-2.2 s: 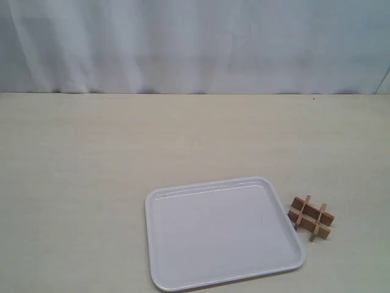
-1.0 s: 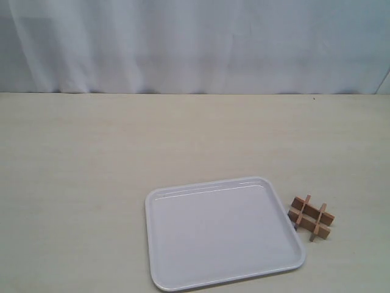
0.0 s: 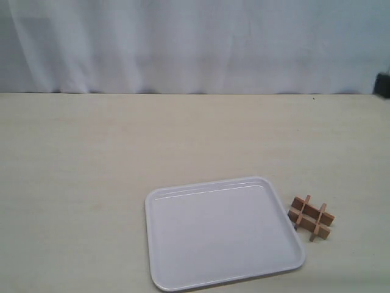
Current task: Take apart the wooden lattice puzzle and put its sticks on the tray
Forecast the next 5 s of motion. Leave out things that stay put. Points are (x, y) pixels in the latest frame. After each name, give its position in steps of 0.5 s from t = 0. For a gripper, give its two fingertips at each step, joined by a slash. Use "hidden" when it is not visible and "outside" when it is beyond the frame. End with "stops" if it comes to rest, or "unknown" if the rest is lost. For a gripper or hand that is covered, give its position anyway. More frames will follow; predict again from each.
notched wooden stick 1: (318, 223) (318, 223) (318, 223) hidden hidden hidden (321, 219) (320, 217) (320, 215) (319, 213) (319, 211)
robot's right gripper: outside (320, 167)/(322, 166) (324, 193)/(340, 189) (311, 241)/(328, 239) (303, 231)/(320, 232) (305, 237)/(322, 238) (303, 236)/(320, 236) (317, 231)/(334, 232) (323, 230)/(328, 230) (323, 227)/(327, 228) (323, 227)/(327, 227)

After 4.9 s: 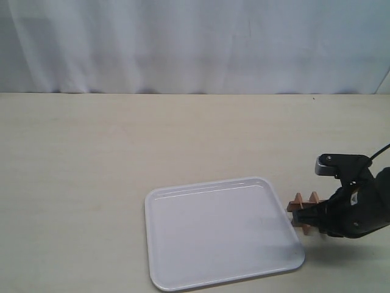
notched wooden stick 1: (319, 212) (319, 204) (322, 173) (232, 156) (214, 181) (196, 205) (185, 220) stops
robot's right gripper: (323, 227)/(327, 227) (324, 219)/(328, 219) (323, 190)/(327, 190) (237, 175)/(241, 173) (206, 234)/(208, 231) (197, 232)/(199, 229) (185, 236)/(205, 212) (230, 191)/(255, 172) (312, 235)/(342, 225) (299, 231)/(330, 225) (298, 221)/(319, 218)

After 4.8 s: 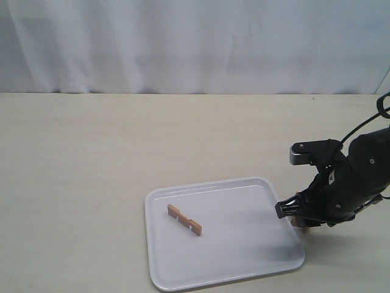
notched wooden stick 2: (302, 213) (302, 213) (301, 213) (302, 205) (278, 185) (226, 169) (210, 192) (206, 212) (205, 215) stops
robot's right gripper: (298, 221)/(320, 218) (298, 222)/(319, 219) (299, 229)/(315, 226) (306, 227)/(310, 227) (308, 200)/(312, 200) (229, 183)/(232, 181) (218, 209)/(221, 207) (216, 226)/(219, 224) (207, 233)/(226, 216) (213, 190)/(238, 169) (281, 185)/(308, 167)

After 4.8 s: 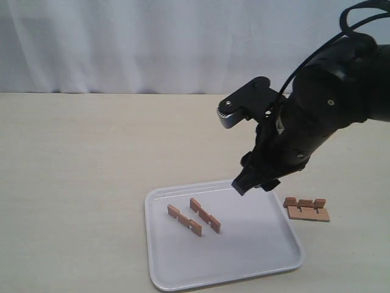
notched wooden stick 2: (205, 215) (205, 215) (205, 215) (205, 215) (205, 215) (205, 215) (205, 215) (205, 215) (205, 215) (205, 215) (200, 222)
notched wooden stick 3: (305, 203) (305, 203) (305, 203) (305, 203) (304, 202) (303, 196) (297, 154) (269, 173) (241, 192) (225, 209) (219, 218)
robot's right gripper: (252, 181)/(277, 160) (316, 197)/(347, 186) (313, 206)/(351, 195) (306, 210)/(330, 191) (304, 214)/(321, 198) (312, 209)/(314, 207) (299, 173)/(303, 171) (247, 187)/(249, 185) (243, 207)/(246, 204) (232, 225)/(235, 223) (219, 227)/(238, 212)

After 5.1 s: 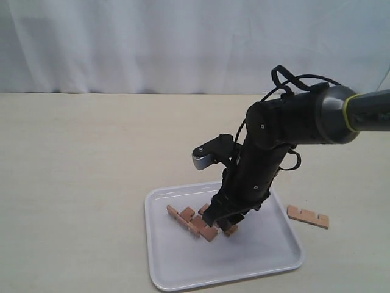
notched wooden stick 1: (183, 222) (177, 230) stops
notched wooden stick 4: (308, 217) (308, 217) (308, 217) (308, 217) (308, 216) (309, 215) (310, 216) (310, 216) (310, 216) (310, 217) (299, 213)
robot's right gripper: (220, 228)/(240, 212) (242, 209)/(261, 191) (287, 207)/(306, 192) (310, 219)/(318, 197) (299, 227)/(307, 205) (304, 219)/(305, 216) (298, 218)/(304, 207) (298, 215)/(312, 203) (294, 220)/(312, 204) (298, 223)/(315, 206) (303, 215)/(312, 206)

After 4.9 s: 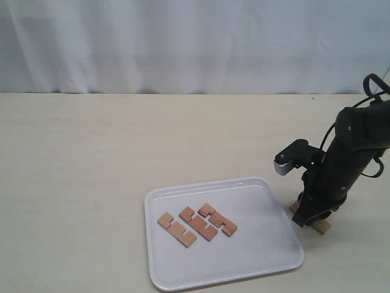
notched wooden stick 4: (310, 218) (270, 200) (241, 191) (238, 199) (237, 209) (235, 212) stops
robot's right gripper: (304, 222)/(313, 212) (286, 179)/(297, 171) (225, 194)/(236, 183) (231, 205)/(241, 195) (229, 213)/(243, 199) (230, 185)/(242, 174) (274, 164)/(276, 163) (357, 120)/(360, 120) outside outside outside

